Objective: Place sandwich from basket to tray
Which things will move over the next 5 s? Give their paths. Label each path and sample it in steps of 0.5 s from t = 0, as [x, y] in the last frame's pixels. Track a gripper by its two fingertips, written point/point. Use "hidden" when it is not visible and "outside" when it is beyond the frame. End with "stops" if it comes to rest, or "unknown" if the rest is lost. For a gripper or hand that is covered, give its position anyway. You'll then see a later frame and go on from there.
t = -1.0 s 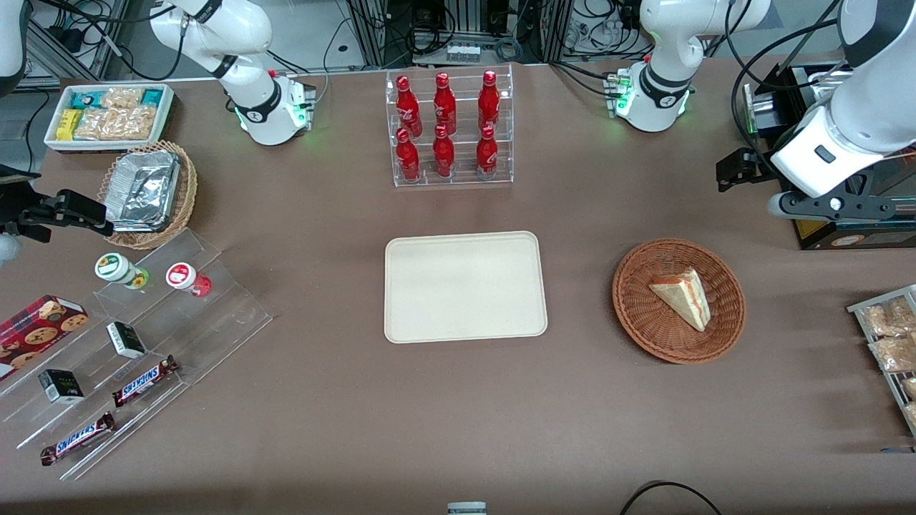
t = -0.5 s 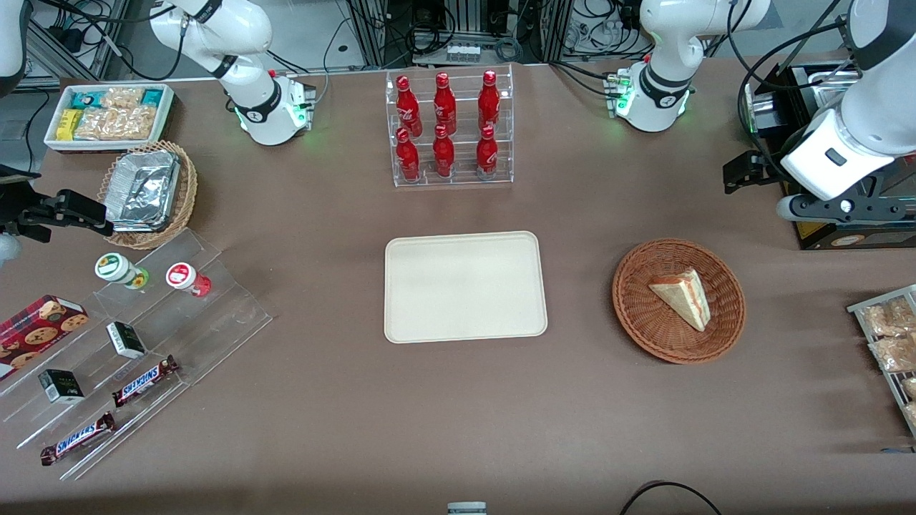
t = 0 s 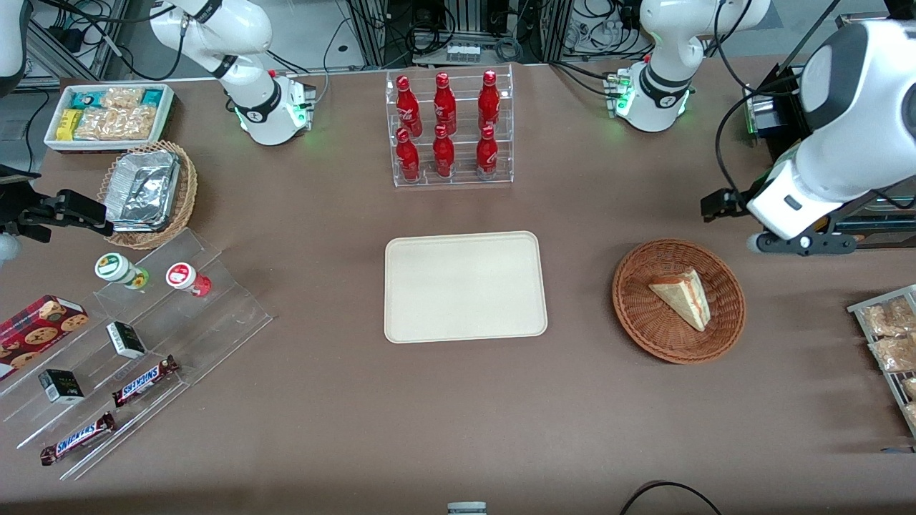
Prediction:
triangular sandwich: [684, 296] [684, 296] [684, 296] [684, 296] [684, 296] [684, 296] [685, 295] [688, 292] [653, 284] [595, 277] [527, 273]
gripper: [708, 217]/[760, 218] [692, 249]/[738, 243] [687, 270]/[725, 254] [684, 288]/[718, 267] [682, 296]/[710, 273] [674, 298]/[700, 274] [678, 291]/[689, 281] [686, 283]/[692, 278] [656, 269]/[663, 265] [588, 258]/[596, 255] [518, 251]/[526, 250]

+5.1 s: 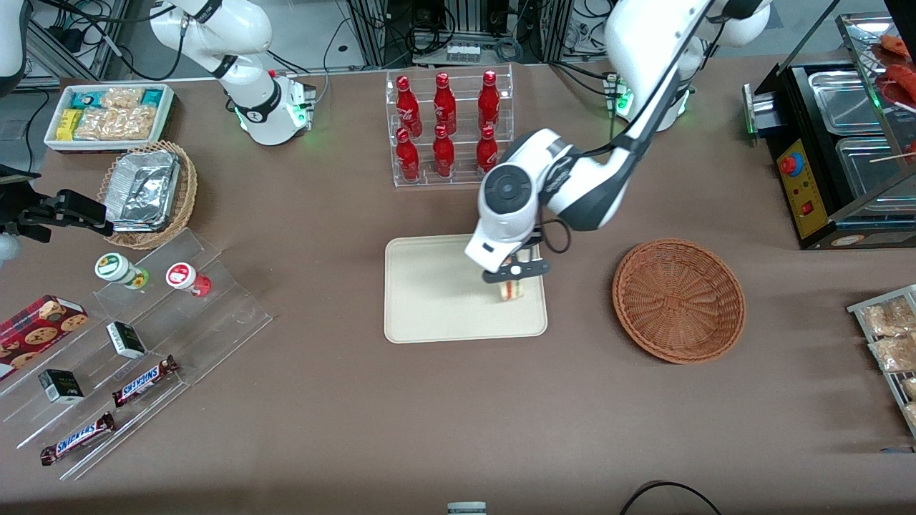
triangular sandwich: [510, 272] [480, 273] [467, 280] [462, 285] stops
gripper: [505, 253]/[513, 251] [476, 254]/[483, 253] [466, 264]/[473, 263] [460, 271]/[467, 270] [460, 271]/[467, 270] [455, 272]/[470, 271] [443, 273]/[480, 270] [443, 261]/[482, 257] [461, 254]/[506, 246] [523, 280]/[569, 266] [589, 276]/[639, 266]

